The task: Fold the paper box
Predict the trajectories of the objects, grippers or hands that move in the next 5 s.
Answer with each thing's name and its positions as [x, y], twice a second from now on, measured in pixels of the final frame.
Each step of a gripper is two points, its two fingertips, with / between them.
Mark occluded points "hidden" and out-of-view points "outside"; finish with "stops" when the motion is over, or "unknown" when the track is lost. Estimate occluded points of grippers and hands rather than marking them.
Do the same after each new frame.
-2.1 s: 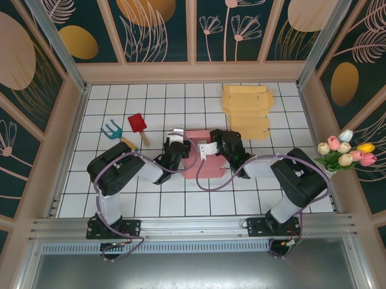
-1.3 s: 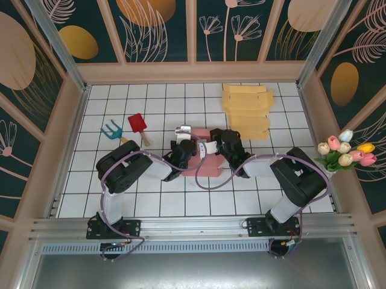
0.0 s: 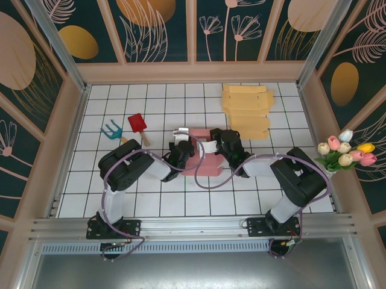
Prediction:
pink paper box: [201, 151] [203, 152] [203, 152] [202, 152] [201, 152] [198, 153] [196, 154] stops
robot's left gripper: [182, 135]/[186, 135] [177, 135]/[189, 136] [175, 139]/[186, 141] [178, 137]/[185, 138] [183, 136]/[184, 137] [180, 136]/[181, 136] [176, 139]/[177, 139] stops
robot's right gripper: [212, 132]/[212, 131] [211, 132]/[211, 131] [211, 132]/[211, 131] [211, 132]/[211, 131] [210, 132]/[210, 131] [209, 143]/[208, 135] [217, 118]/[223, 112] [214, 132]/[221, 133] [206, 136]/[214, 137] [201, 137]/[207, 138] [208, 140]/[211, 141]

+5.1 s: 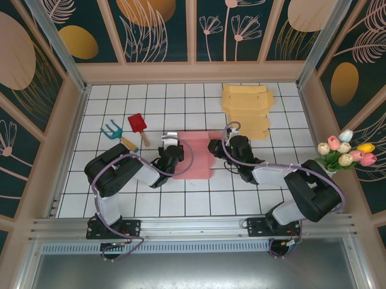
robot's right gripper: [210, 142]/[214, 143] [213, 142]/[219, 143] [216, 142]/[223, 144] [211, 143]/[216, 144] [205, 145]/[211, 146] [209, 146]/[216, 145] [222, 128]/[231, 124] [230, 142]/[234, 133] [221, 147]/[224, 138] [217, 148]/[220, 140] [212, 145]/[214, 140]

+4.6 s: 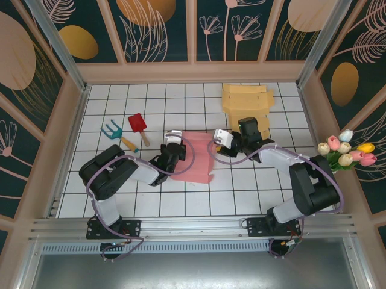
pink paper box: [194, 157] [190, 155] [187, 157] [186, 156] [184, 156] [184, 156] [184, 158] stops
robot's left gripper: [178, 139]/[179, 140] [175, 139]/[176, 139] [172, 139]/[173, 139] [173, 136]/[174, 136] [174, 135]/[175, 135] [173, 135]/[174, 135] [173, 137]/[174, 137] [172, 140]/[172, 140] [170, 142]/[171, 141] [168, 145]/[169, 145] [168, 144]/[169, 144]
robot's right gripper: [217, 148]/[219, 139] [212, 144]/[214, 140] [206, 151]/[209, 145] [207, 149]/[210, 143] [208, 151]/[212, 145] [206, 147]/[209, 143] [203, 151]/[207, 146] [198, 155]/[203, 151] [201, 147]/[208, 143] [203, 151]/[210, 147] [200, 150]/[207, 146]

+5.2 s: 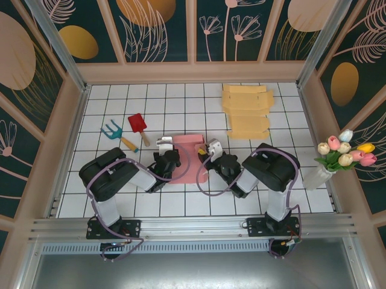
pink paper box: [186, 158] [190, 156] [192, 155] [193, 154] [193, 153] [193, 153] [194, 153] [196, 152] [198, 151] stops
robot's left gripper: [169, 144]/[170, 144] [170, 144]/[170, 144] [170, 143]/[171, 143] [171, 143]/[172, 143] [172, 142]/[173, 142] [173, 140]/[174, 140] [175, 139]/[176, 139] [176, 140]/[177, 139] [180, 138]/[181, 138] stops
robot's right gripper: [200, 148]/[207, 145] [203, 142]/[207, 140] [205, 138]/[207, 138] [207, 137]/[207, 136] [204, 137]/[207, 136] [204, 137]/[209, 137] [200, 142]/[210, 140] [201, 149]/[212, 146] [208, 150]/[218, 146] [218, 145]/[227, 143] [209, 138]/[217, 135]

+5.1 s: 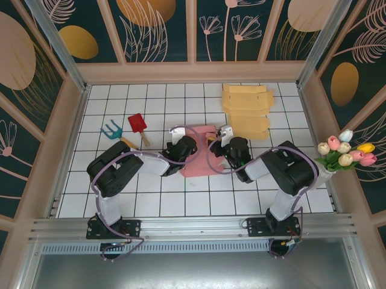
robot's left gripper: [182, 138]/[183, 138] [184, 138]/[185, 138] [184, 140]/[185, 139] [182, 139]/[183, 139] [183, 138]/[184, 138] [183, 138]/[184, 138] [184, 138]/[185, 138] [185, 137]/[186, 137] [180, 139]/[187, 140] [183, 130]/[188, 130] [184, 127]/[189, 127]
robot's right gripper: [210, 138]/[216, 135] [216, 133]/[220, 132] [218, 133]/[224, 133] [215, 136]/[221, 136] [217, 137]/[223, 137] [220, 138]/[229, 137] [221, 130]/[230, 129] stops

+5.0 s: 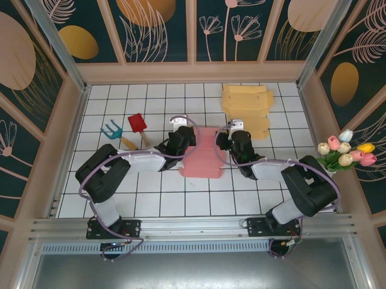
pink paper box: [202, 152] [202, 151] [203, 151] [201, 150] [200, 148] [199, 147] [198, 145] stops
robot's left gripper: [184, 127]/[188, 127] [166, 141]/[174, 142] [172, 137]/[182, 141] [183, 135]/[189, 138] [186, 129]/[193, 132] [188, 124]/[188, 124] [185, 127]/[190, 128] [188, 125]/[188, 125] [179, 130]/[189, 132] [166, 143]/[179, 144] [164, 151]/[175, 151]

